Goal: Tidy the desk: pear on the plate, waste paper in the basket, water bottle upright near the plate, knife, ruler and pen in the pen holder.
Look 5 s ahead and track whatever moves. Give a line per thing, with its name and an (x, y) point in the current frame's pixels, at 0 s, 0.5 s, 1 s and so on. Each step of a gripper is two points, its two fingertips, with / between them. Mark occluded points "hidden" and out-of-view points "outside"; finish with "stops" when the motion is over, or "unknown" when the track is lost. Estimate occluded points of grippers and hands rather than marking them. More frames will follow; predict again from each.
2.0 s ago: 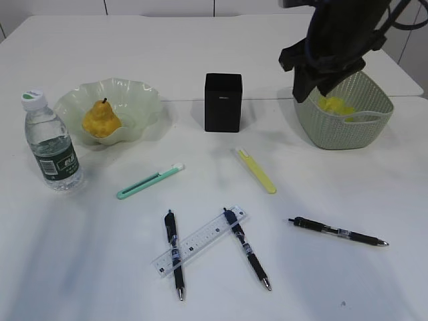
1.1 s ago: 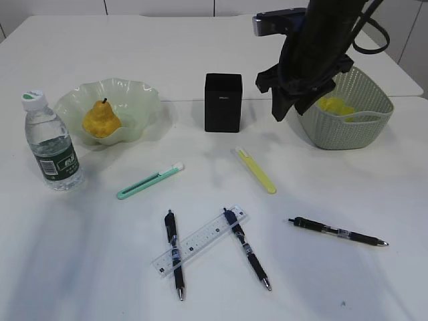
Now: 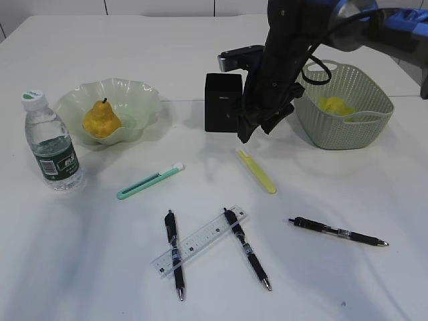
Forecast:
robot's right gripper: (243, 138)/(262, 130) (241, 140)/(260, 132) (234, 134)/(254, 127) (233, 141)/(252, 134) (233, 153)/(252, 146) (236, 159)/(254, 151) (241, 168)/(259, 161) (245, 171)/(262, 163) (250, 169)/(257, 165) stops

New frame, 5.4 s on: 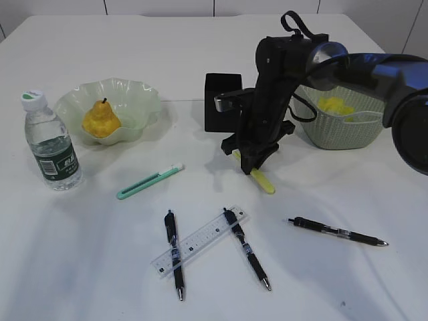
yellow utility knife: (253, 171) (243, 141) (237, 119) (229, 99) (221, 69) (214, 41) (213, 30) (214, 46) stops
robot's right gripper: (246, 169)/(251, 167) (237, 139)/(242, 137) (230, 113)/(235, 112) (224, 97)/(229, 95) (214, 64)/(220, 63) (209, 35)/(215, 34) (209, 29)/(215, 27) (209, 48)/(215, 46) stops

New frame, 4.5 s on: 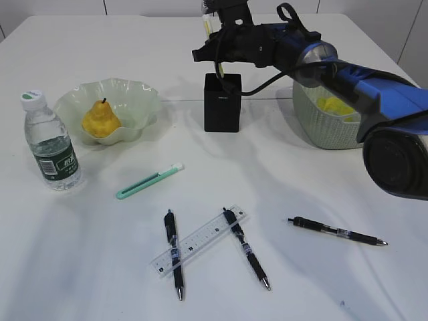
yellow utility knife: (215, 49) (215, 48) (215, 38) (216, 13) hidden hidden hidden (222, 19) (224, 41) (227, 46) (228, 47)
robot's right gripper: (210, 45)/(216, 43) (210, 45)/(216, 43) (210, 41)/(216, 39) (212, 11)/(218, 9) outside outside outside (217, 14)/(223, 11) (220, 42)/(226, 40) (224, 50)/(230, 48) (224, 47)/(230, 45)

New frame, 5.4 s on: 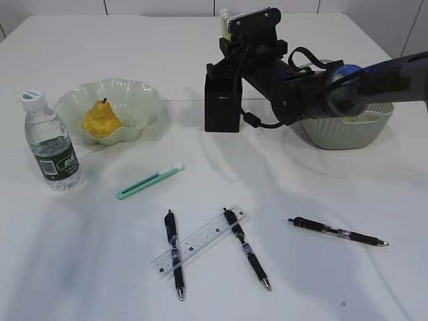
yellow utility knife: (228, 45) (227, 50) (226, 56) (226, 63) (226, 66) (222, 86) (219, 97) stops
robot's right gripper: (224, 44)/(230, 43) (223, 42)/(229, 40) (222, 56)/(228, 54) (222, 61)/(228, 59) (222, 64)/(228, 61) (221, 64)/(230, 61) (221, 62)/(230, 59) (223, 54)/(233, 51) (226, 51)/(236, 49) (233, 49)/(244, 47) (268, 84)/(280, 83)

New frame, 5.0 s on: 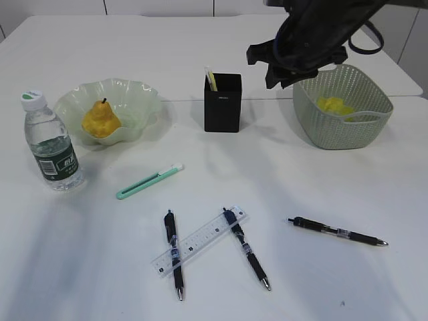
robot's left gripper: outside outside outside outside outside/(22, 80) (37, 77)/(55, 91) (69, 101)/(80, 117) (95, 109)/(104, 126) (108, 118)/(117, 134) (114, 146)/(122, 162) (128, 149)/(136, 164)
robot's right gripper: (268, 84)/(280, 83) (294, 88)/(307, 87) (301, 97)/(314, 97) (306, 98)/(320, 97) (313, 100)/(326, 98) (318, 98)/(331, 96) (321, 97)/(334, 95) (322, 97)/(336, 94) (326, 96)/(340, 93) stops

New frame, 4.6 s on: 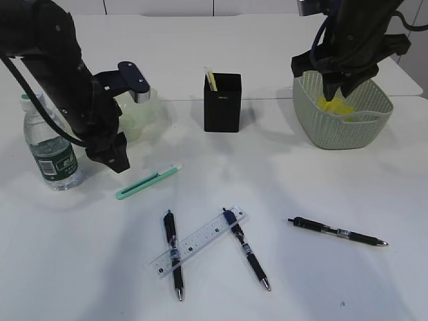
green utility knife: (150, 181) (150, 181) (150, 181) (150, 181) (150, 181) (150, 181) (150, 183) (151, 184) (154, 179) (157, 169) (157, 156)
robot's left gripper: (117, 150)/(124, 166) (130, 152)/(138, 166) (131, 171)/(140, 183) (132, 177)/(140, 190) (137, 184)/(145, 198) (138, 185)/(144, 197) (137, 188)/(139, 192) (138, 187)/(140, 191) (140, 187)/(142, 190) (144, 170)/(146, 173) (143, 164)/(146, 167)

